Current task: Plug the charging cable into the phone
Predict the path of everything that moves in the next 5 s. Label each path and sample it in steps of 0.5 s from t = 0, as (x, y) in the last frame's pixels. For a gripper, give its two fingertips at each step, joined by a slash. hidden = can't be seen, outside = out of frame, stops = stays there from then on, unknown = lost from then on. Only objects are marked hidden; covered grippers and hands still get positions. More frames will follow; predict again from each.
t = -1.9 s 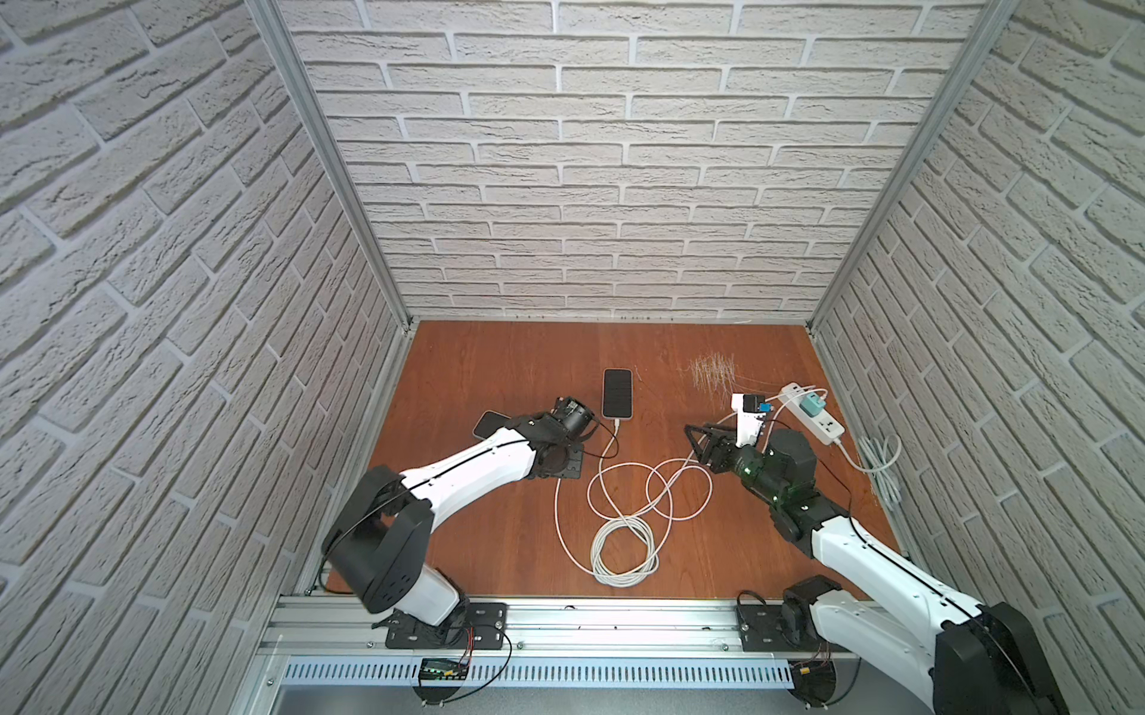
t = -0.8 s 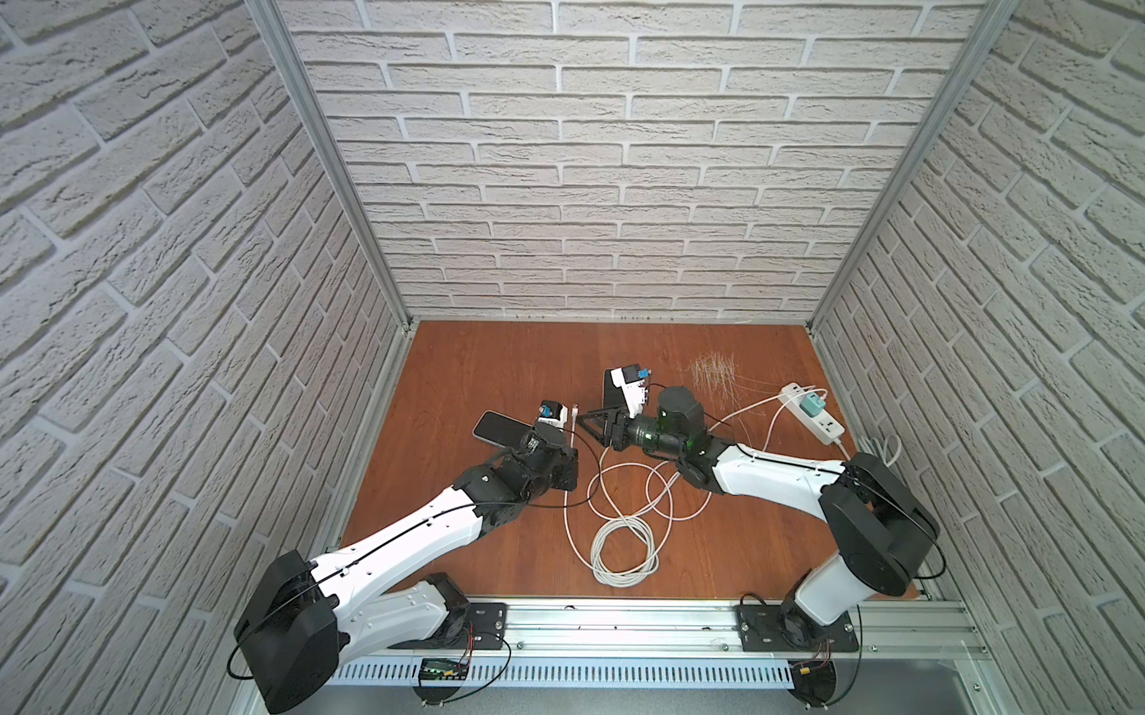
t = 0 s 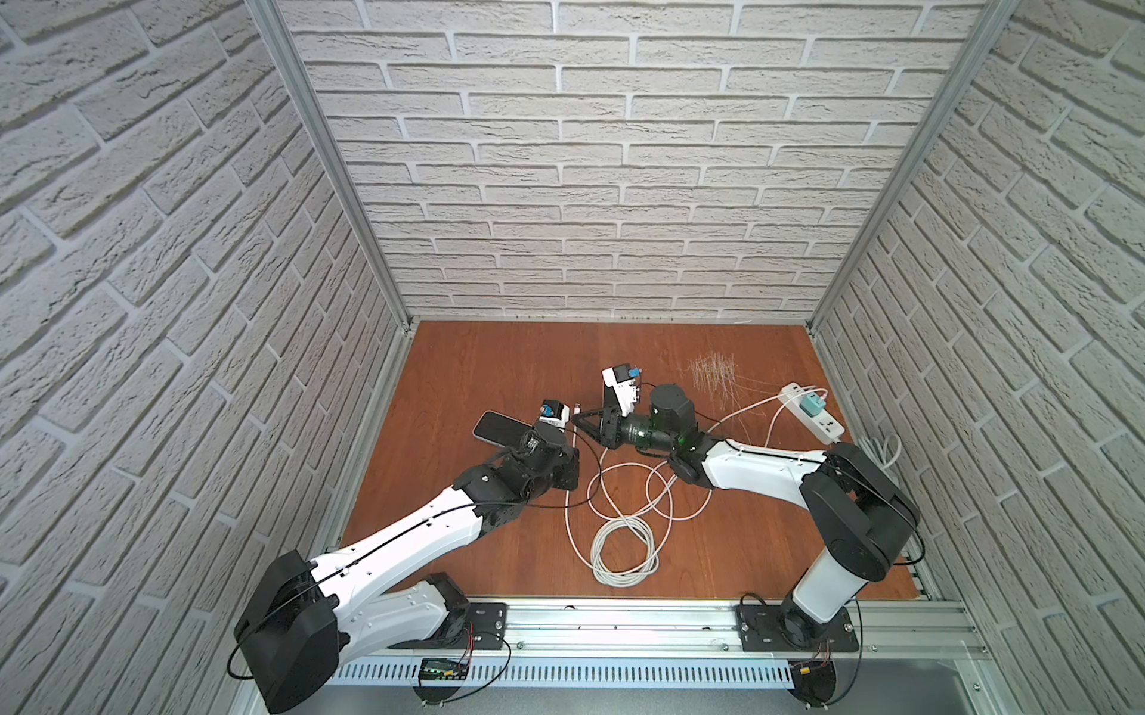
left gripper: (569, 427)/(576, 429) (564, 429)/(578, 431) (526, 426)/(550, 434) (488, 435)/(512, 422) (491, 445)/(511, 420) stops

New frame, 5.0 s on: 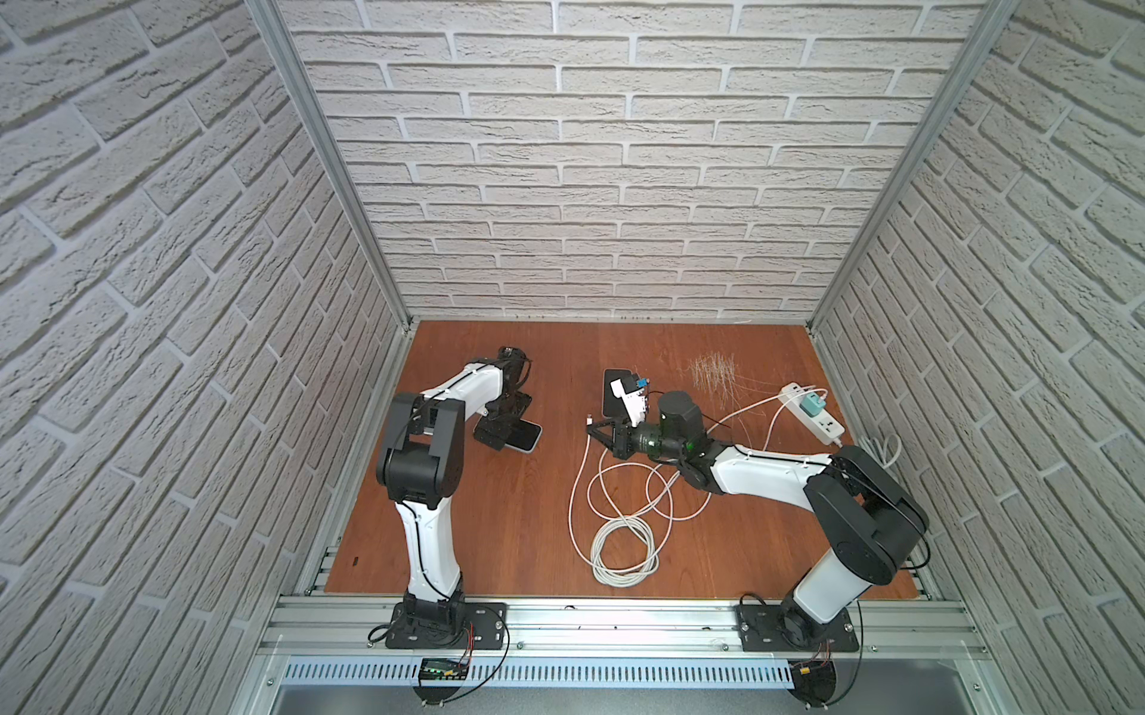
black phone with light rim: (508, 431) (508, 432) (512, 425) (515, 404) (522, 402) (538, 402) (549, 406) (549, 409) (551, 413) stops
left gripper: (497, 447)/(512, 416) (496, 446)/(514, 418) (496, 438)/(520, 410) (496, 416)/(530, 388) (503, 408)/(537, 388) (521, 406)/(553, 391) (531, 408)/(564, 397) (531, 411)/(564, 400) (533, 415)/(565, 404) (535, 418)/(567, 407) (537, 422)/(569, 413)
right gripper: (587, 425)/(589, 431) (587, 425)/(589, 431) (587, 425)/(589, 431) (585, 429)/(587, 434) (571, 442)/(571, 449) (562, 450)/(562, 458) stops

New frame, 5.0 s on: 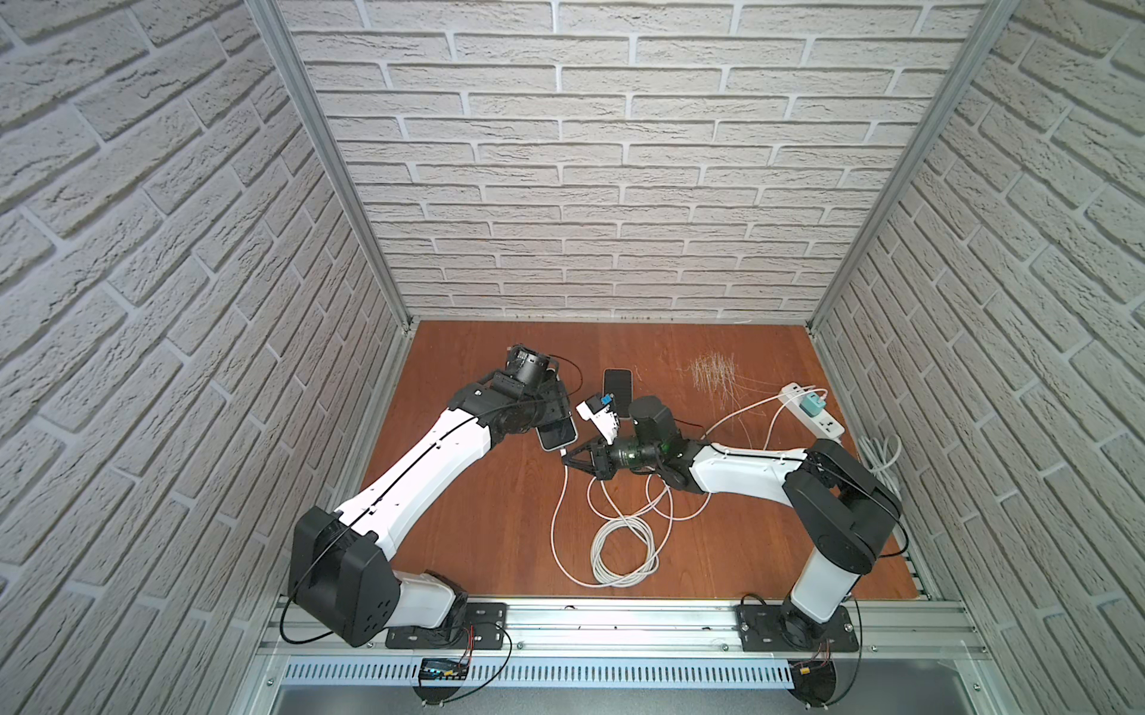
black phone with light rim: (555, 420) (558, 436) (562, 442) (556, 434) (556, 408) (567, 400) stops
left gripper: (537, 422)/(569, 413) (540, 436)/(574, 429) (544, 442)/(578, 434) (538, 434)/(572, 427) (539, 404)/(573, 397) (550, 393)/(584, 390) (551, 399)/(586, 397) (544, 398)/(589, 395) (523, 397)/(568, 394) (465, 420)/(510, 418) (445, 426)/(495, 426)
right gripper: (562, 456)/(562, 463) (565, 470)/(565, 477) (569, 475)/(569, 483) (576, 452)/(572, 463) (588, 438)/(593, 447) (603, 425)/(610, 438) (603, 425)/(610, 438) (605, 426)/(613, 439) (634, 428)/(650, 444) (719, 433)/(745, 439) (754, 440)/(796, 441)

